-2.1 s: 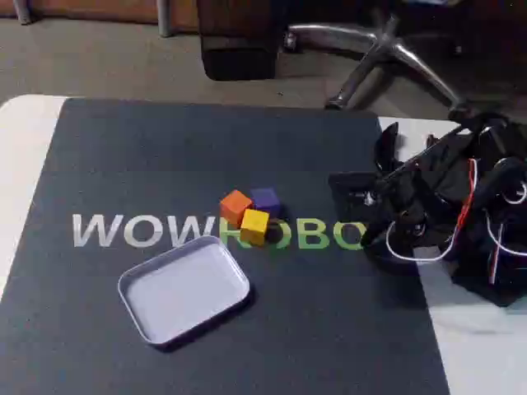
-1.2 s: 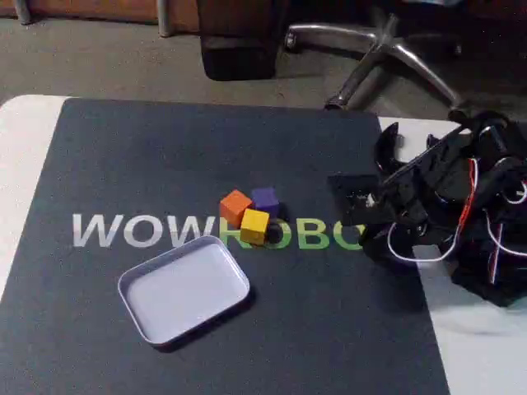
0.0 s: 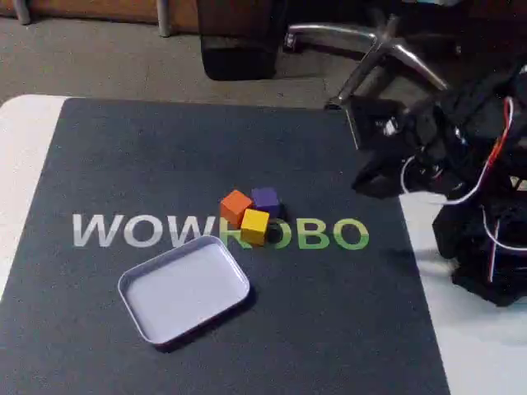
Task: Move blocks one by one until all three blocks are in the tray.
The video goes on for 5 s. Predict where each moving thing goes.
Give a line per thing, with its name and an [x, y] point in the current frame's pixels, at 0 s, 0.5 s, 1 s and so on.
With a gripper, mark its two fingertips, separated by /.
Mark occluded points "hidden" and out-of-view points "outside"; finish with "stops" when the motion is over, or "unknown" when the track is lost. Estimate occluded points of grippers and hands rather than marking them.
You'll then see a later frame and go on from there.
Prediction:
gripper: [357, 190]/[357, 192] [307, 179]/[307, 180] [294, 176]/[294, 178] [284, 173]/[284, 181] [269, 175]/[271, 185] [268, 181]/[273, 201] [265, 181]/[272, 203] [268, 180]/[278, 203] [265, 193]/[276, 216] [263, 190]/[273, 214] [260, 192]/[268, 212]

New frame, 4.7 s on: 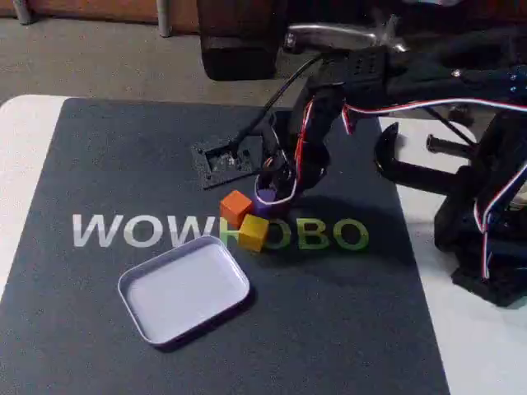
purple cube: [266, 204] [260, 200] [255, 197] [242, 216] [224, 252] [207, 280] [200, 290] stops
gripper: [260, 193]/[270, 217] [260, 192]/[268, 211] [252, 191]/[259, 211] [249, 199]/[258, 222] [228, 253]/[240, 277] [204, 269]/[214, 292] [203, 258]/[215, 288] [238, 200]/[246, 230] [252, 185]/[255, 212] [260, 192]/[263, 218] [256, 210]/[261, 238]

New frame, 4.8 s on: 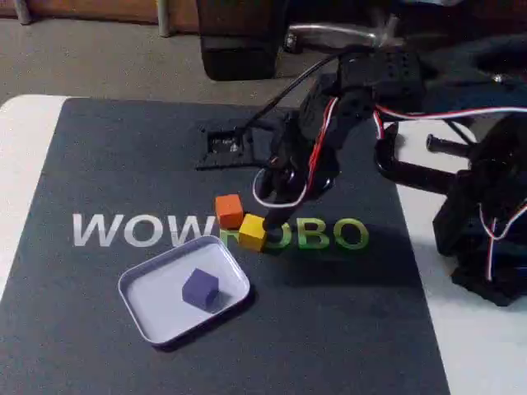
yellow cube: [253, 233] [254, 230] [255, 228] [252, 226] [243, 227] [233, 231] [214, 250] [203, 261] stops
gripper: [259, 202]/[264, 230] [252, 215]/[257, 242] [249, 213]/[254, 240] [249, 214]/[252, 236] [247, 214]/[249, 231] [226, 221]/[228, 241] [201, 228]/[202, 248] [201, 217]/[202, 249] [228, 183]/[227, 212] [232, 195]/[232, 224] [223, 196]/[222, 224]

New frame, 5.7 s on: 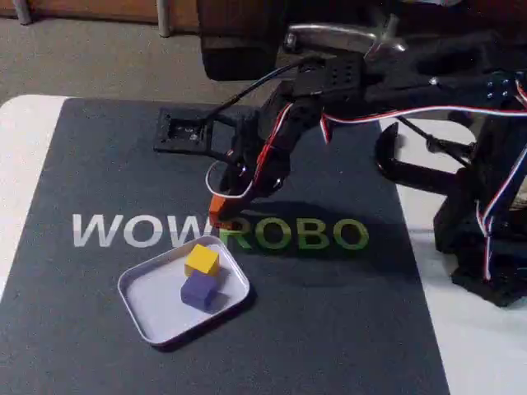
orange cube: [222, 211] [219, 211] [215, 211] [204, 226] [187, 253] [172, 268] [157, 275] [143, 282] stops
gripper: [219, 192]/[218, 218] [220, 194]/[219, 214] [217, 199]/[216, 218] [204, 207]/[204, 227] [184, 242]/[187, 265] [171, 247]/[173, 270] [166, 241]/[169, 275] [197, 208]/[202, 241] [282, 199]/[291, 229] [323, 224]/[331, 247] [363, 234]/[363, 234]

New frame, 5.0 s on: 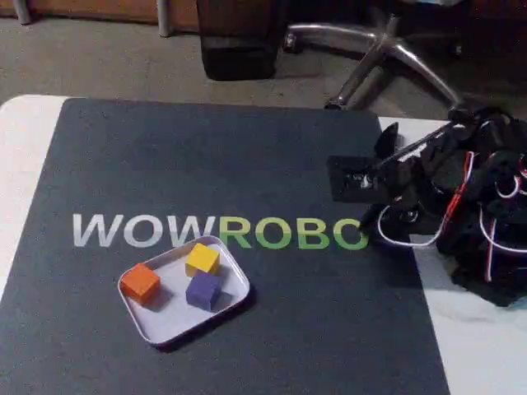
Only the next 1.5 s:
gripper: [363, 234]/[363, 234] [364, 229]/[364, 232] [365, 247]/[365, 247] [366, 251]/[366, 251]

